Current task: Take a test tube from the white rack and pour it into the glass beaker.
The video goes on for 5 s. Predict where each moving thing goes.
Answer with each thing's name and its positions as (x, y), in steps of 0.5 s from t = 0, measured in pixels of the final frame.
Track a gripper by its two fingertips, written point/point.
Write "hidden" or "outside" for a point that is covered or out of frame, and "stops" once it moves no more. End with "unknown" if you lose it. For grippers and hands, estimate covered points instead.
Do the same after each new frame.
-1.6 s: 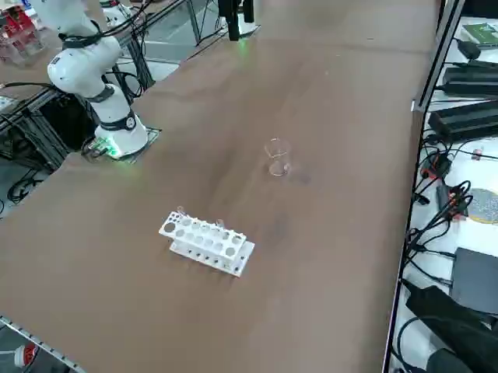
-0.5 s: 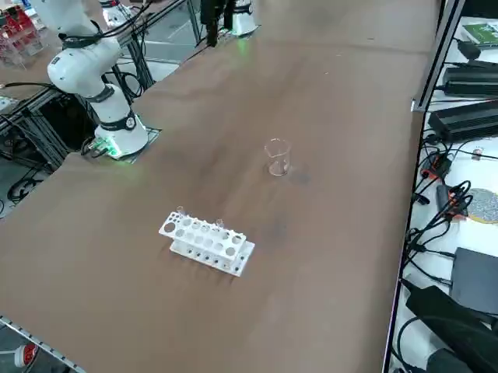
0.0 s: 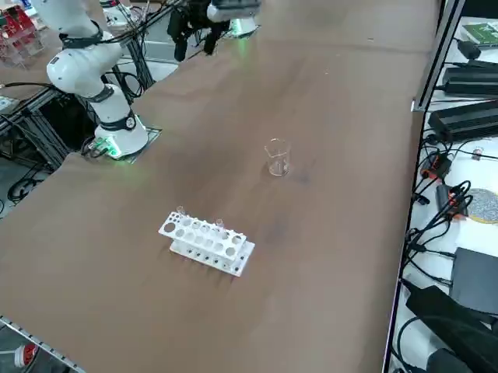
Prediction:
gripper: (178, 59)/(207, 54) (172, 97)/(204, 105) (175, 133)/(206, 147) (176, 160)/(206, 177) (177, 176)/(206, 193) (175, 190)/(204, 204) (171, 197)/(198, 210) (168, 207)/(195, 219) (169, 214)/(190, 223) (169, 217)/(187, 225) (173, 221)/(182, 225)

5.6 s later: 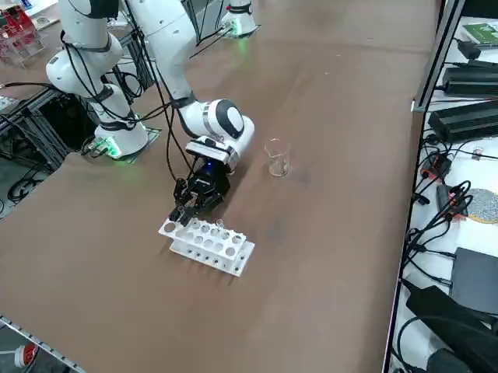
clear glass test tube: (184, 222) (182, 211) (179, 200) (191, 176) (219, 140) (246, 104) (260, 105) (270, 109) (277, 111) (282, 111) (285, 115)
gripper: (174, 221)/(180, 223) (171, 215)/(178, 218) (169, 199)/(175, 202) (166, 165)/(173, 169) (207, 125)/(213, 128) (236, 108)/(242, 111) (252, 112)/(258, 115) (262, 123)/(267, 125) (274, 123)/(280, 125) (277, 124)/(283, 126) (280, 123)/(286, 125)

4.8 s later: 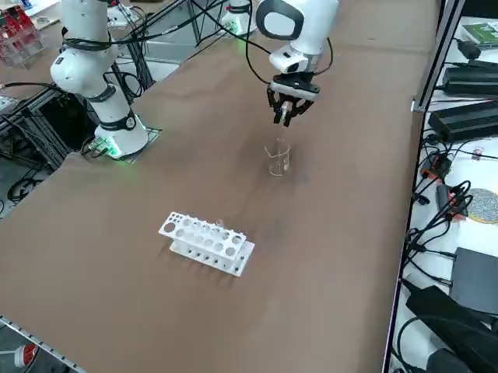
clear glass test tube: (285, 111) (286, 118) (285, 123) (284, 126) (282, 128) (281, 131) (279, 132) (278, 133) (263, 127) (245, 128) (215, 151)
gripper: (278, 123)/(284, 125) (281, 126)/(287, 127) (281, 129)/(286, 130) (280, 131)/(286, 132) (280, 132)/(286, 133) (278, 134)/(283, 135) (275, 132)/(281, 133) (274, 134)/(280, 135) (269, 130)/(275, 131) (235, 136)/(241, 138) (204, 155)/(211, 159)

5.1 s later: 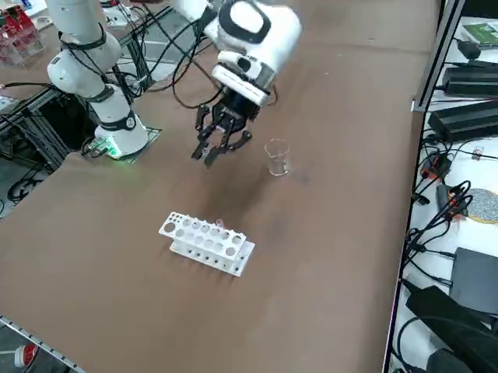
clear glass test tube: (208, 157) (189, 179) (179, 193) (178, 197) (177, 202) (179, 206) (181, 210) (183, 214) (185, 218) stops
gripper: (196, 161)/(203, 165) (171, 179)/(178, 183) (160, 185)/(166, 188) (161, 190)/(167, 193) (162, 193)/(168, 196) (164, 197)/(169, 200) (167, 201)/(172, 204) (170, 206)/(176, 209) (173, 213)/(178, 216) (176, 216)/(182, 218) (174, 215)/(187, 222)

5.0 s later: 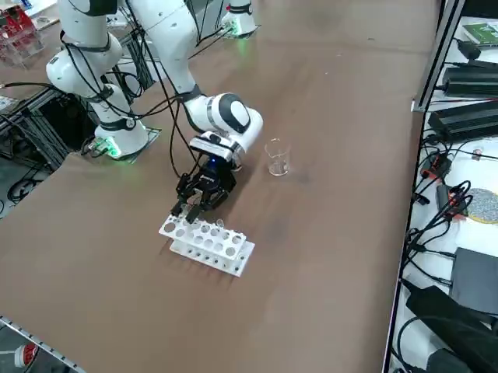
gripper: (174, 215)/(187, 222) (172, 211)/(195, 222) (175, 198)/(203, 211) (186, 174)/(216, 187) (210, 180)/(241, 190) (214, 200)/(244, 211) (209, 216)/(238, 226) (208, 221)/(233, 230) (208, 224)/(230, 232) (209, 227)/(225, 233) (214, 230)/(222, 233)

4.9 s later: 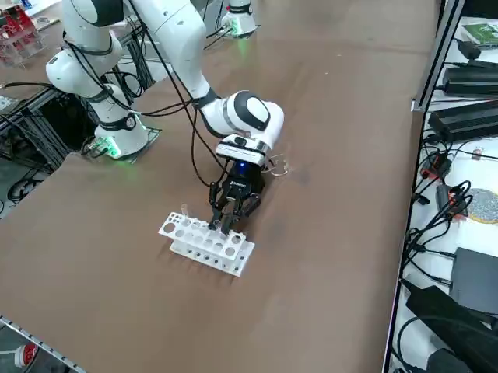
clear glass test tube: (222, 235) (221, 231) (220, 227) (218, 218) (215, 206) (212, 193) (229, 161) (246, 134) (258, 119) (269, 112) (279, 108)
gripper: (214, 230)/(222, 233) (213, 229)/(220, 232) (211, 218)/(219, 221) (210, 210)/(218, 214) (206, 200)/(215, 204) (201, 181)/(209, 186) (223, 139)/(231, 144) (238, 127)/(246, 131) (252, 114)/(259, 117) (265, 107)/(272, 111) (275, 107)/(282, 110)

